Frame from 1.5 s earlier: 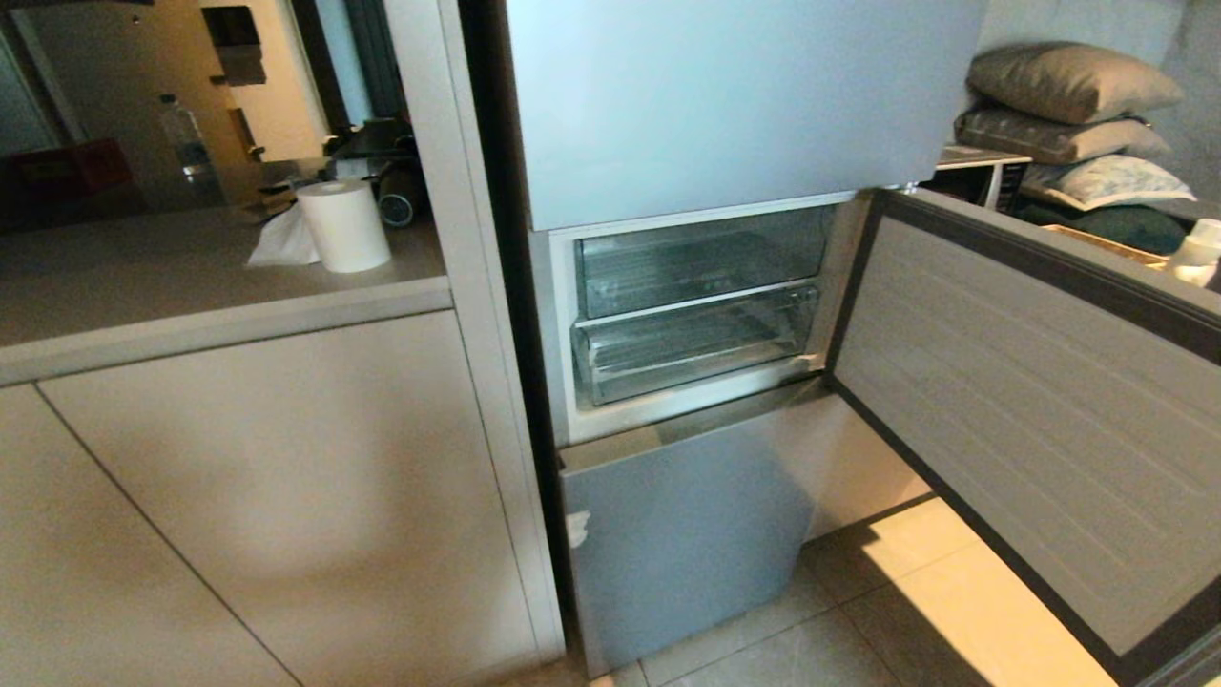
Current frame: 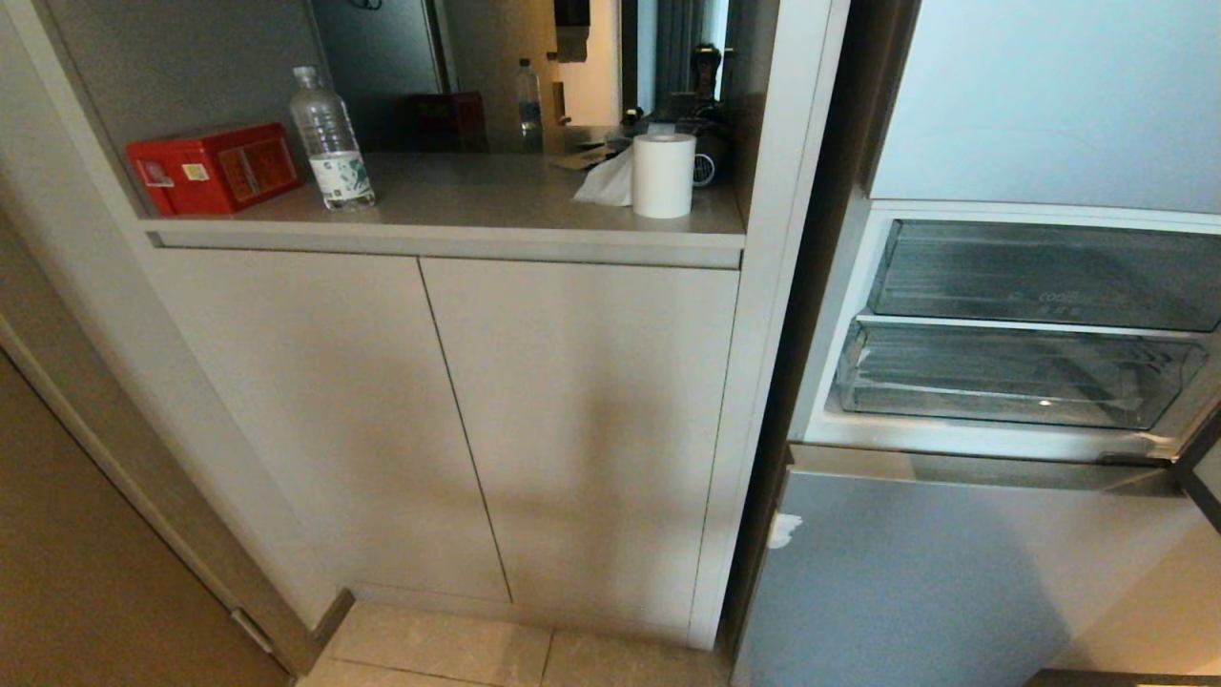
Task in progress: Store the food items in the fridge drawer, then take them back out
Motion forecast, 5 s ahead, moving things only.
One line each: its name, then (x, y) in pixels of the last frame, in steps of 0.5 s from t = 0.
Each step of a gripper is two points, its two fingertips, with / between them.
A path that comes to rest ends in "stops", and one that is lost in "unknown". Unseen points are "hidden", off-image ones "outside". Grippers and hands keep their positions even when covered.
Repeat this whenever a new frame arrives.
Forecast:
clear plastic crisper drawer: (1021, 372) (1027, 355) (1032, 338) (1038, 322) stops
robot's right gripper: outside outside outside outside (983, 394)/(1051, 392) (864, 325)/(932, 328) (858, 320)/(930, 326) (868, 297)/(943, 306) (857, 290)/(931, 299) (847, 288)/(898, 294) (842, 286)/(861, 288)

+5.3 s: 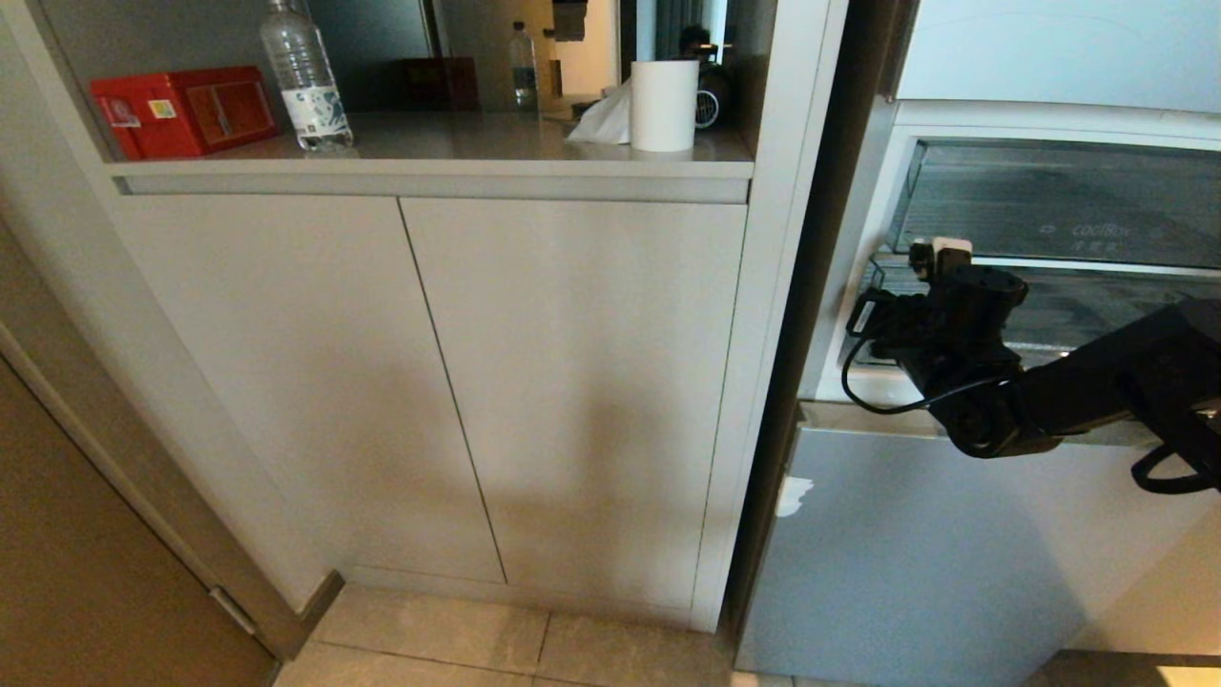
clear plastic crisper drawer: (1038, 322) (1043, 328) (1049, 333) (1063, 348) (1073, 357) (1076, 361) (1076, 361) (1076, 361) (1077, 362) (1087, 373) (1092, 380)
robot's right gripper: (852, 283)/(855, 283) (860, 294)/(863, 294) (873, 316)/(875, 317) (883, 336)/(885, 336) (882, 363)/(901, 365) (892, 372)/(955, 380) (1003, 371)/(1080, 379) (1087, 307)/(1090, 308) (994, 333)/(996, 333) (1026, 361)/(1028, 362) (1108, 387)/(1110, 388)

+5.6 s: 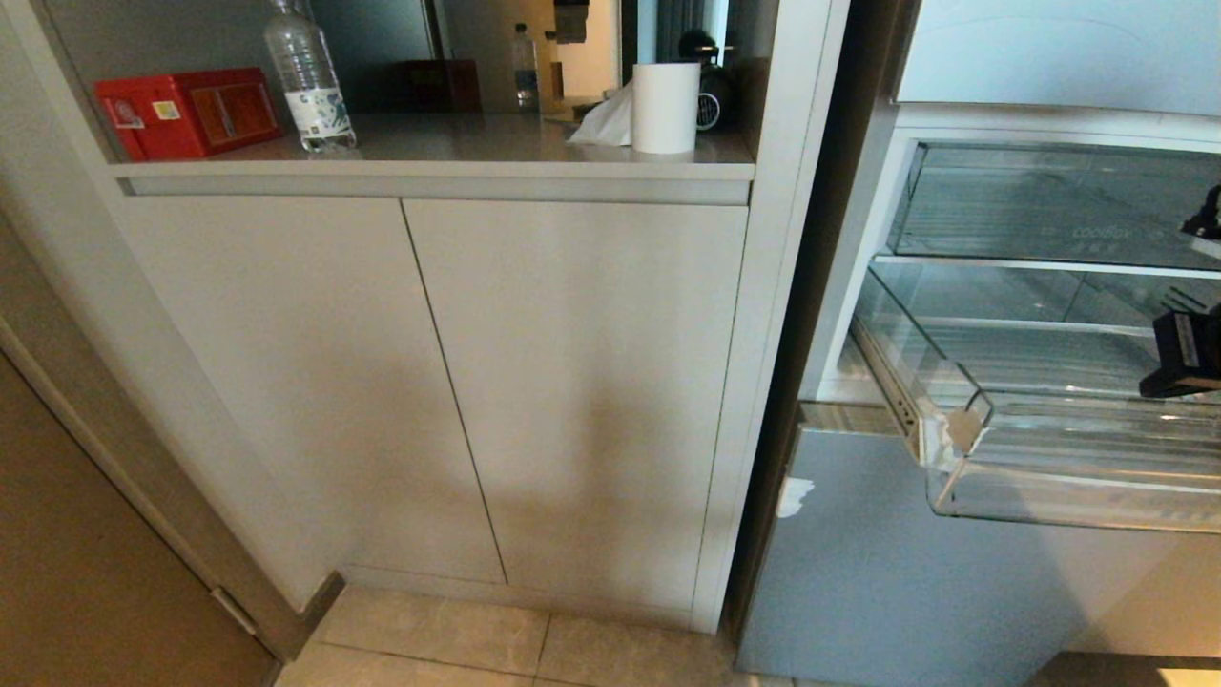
clear plastic crisper drawer: (1097, 387) (1097, 387) (1097, 387) (1097, 387) (1097, 387) (1095, 387) (998, 367) (802, 338) (619, 335) (506, 348) (498, 349)
robot's right gripper: (1126, 379)/(1128, 379) outside outside outside outside outside stops

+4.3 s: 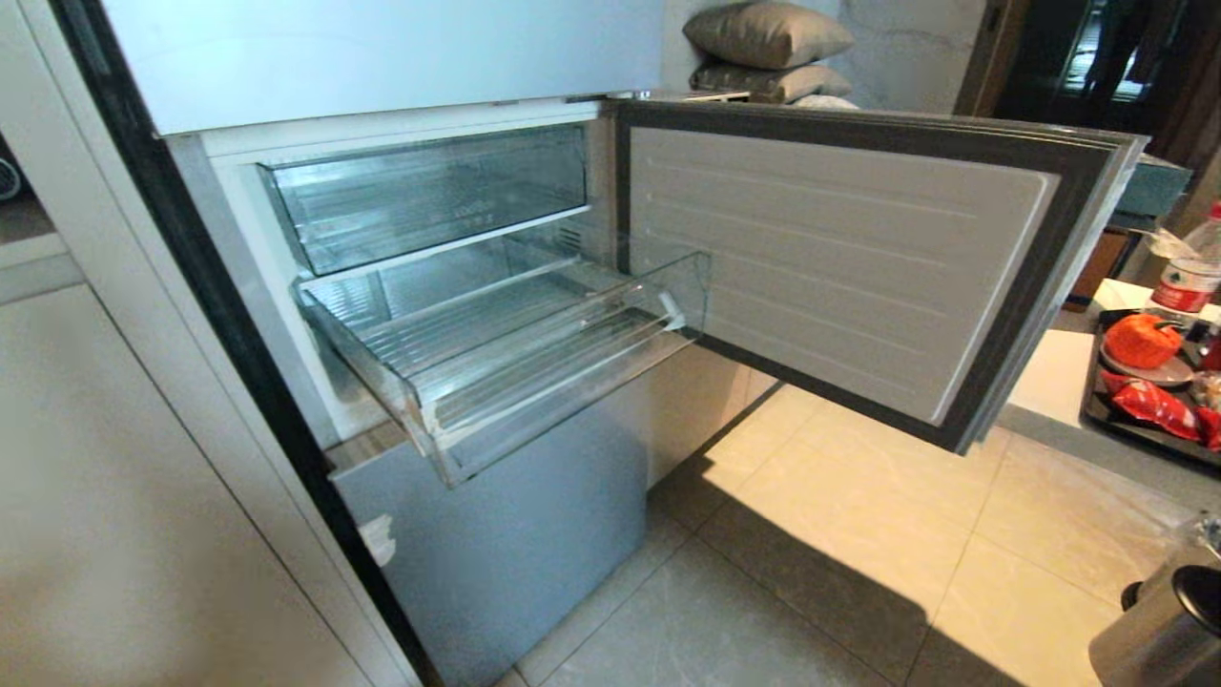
clear plastic crisper drawer: (509, 347) (499, 349) (498, 349) (485, 371) (463, 411) stops

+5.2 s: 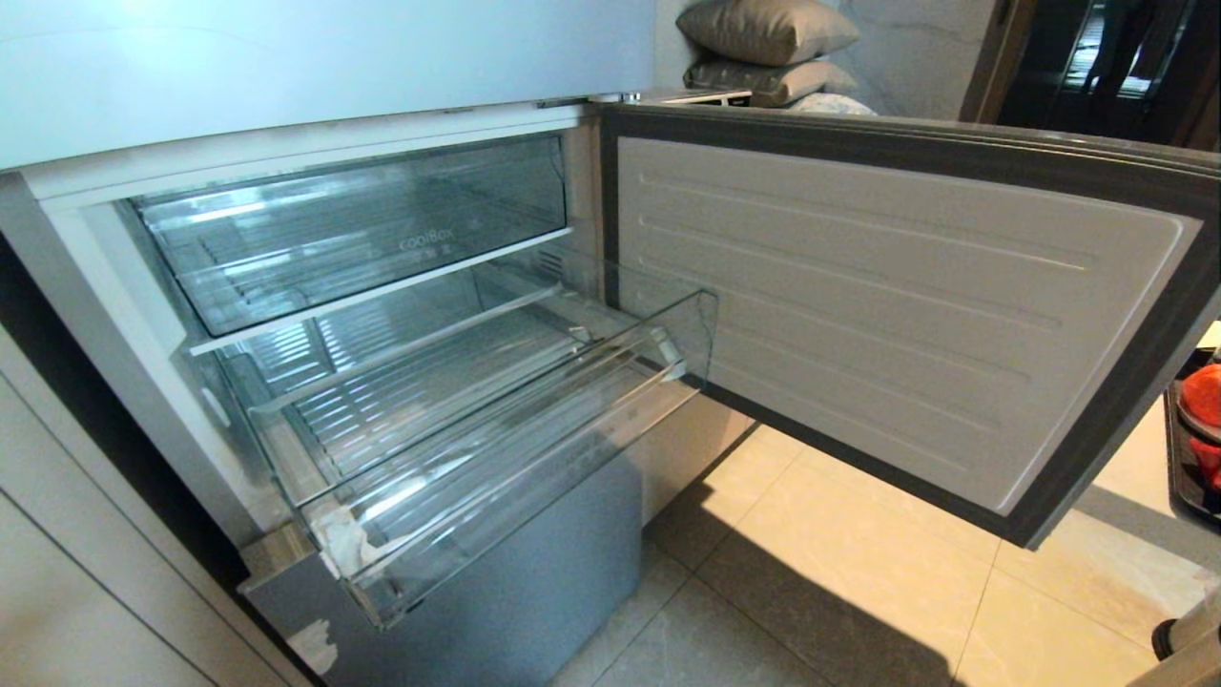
clear plastic crisper drawer: (458, 414) (458, 414) (458, 414) (458, 414) (458, 414) (458, 414) (458, 414) (458, 414) (468, 413) (543, 404) (646, 396)

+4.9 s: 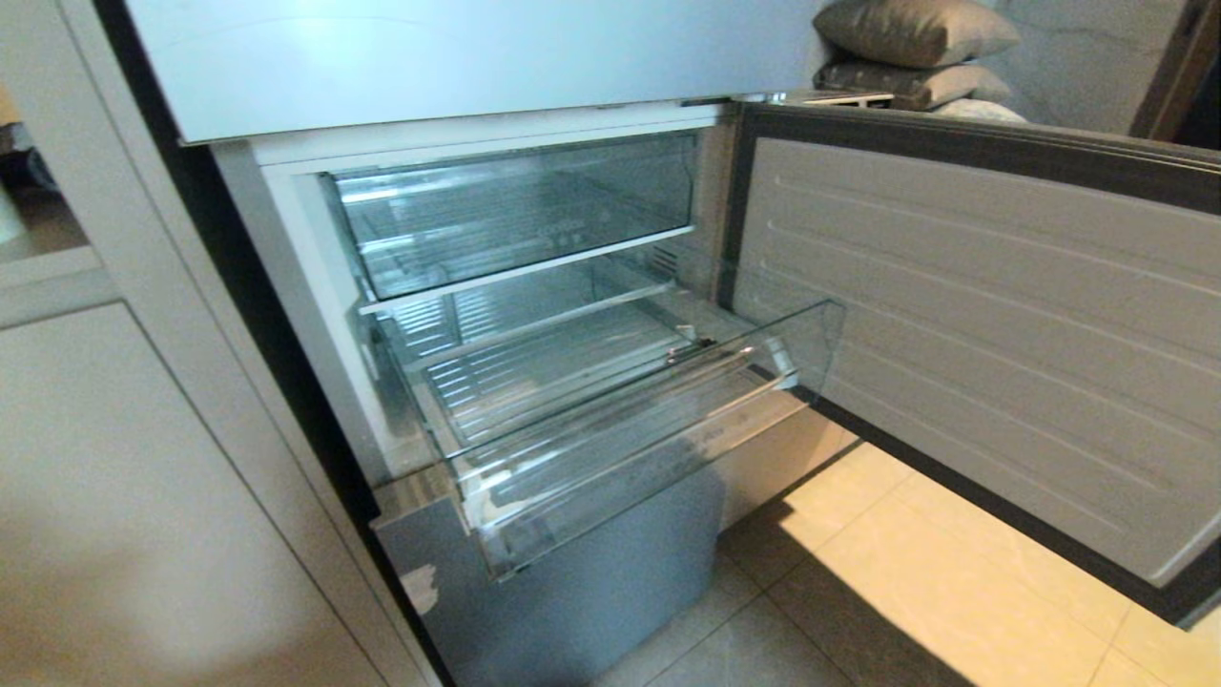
clear plastic crisper drawer: (597, 397) (781, 395) (900, 404) (918, 406) (918, 406) (918, 406) (918, 406) (918, 406) (918, 406) (918, 406) (908, 405)
red apple: hidden hidden hidden hidden (1078, 336) (984, 330) (933, 351) (923, 383) (929, 402) stops
robot's right gripper: outside outside outside outside (1070, 358)/(1140, 353) (927, 312)/(982, 312) (885, 350)/(934, 350) (869, 348)/(932, 349) (941, 274)/(982, 275) (1203, 342)/(1206, 342) outside

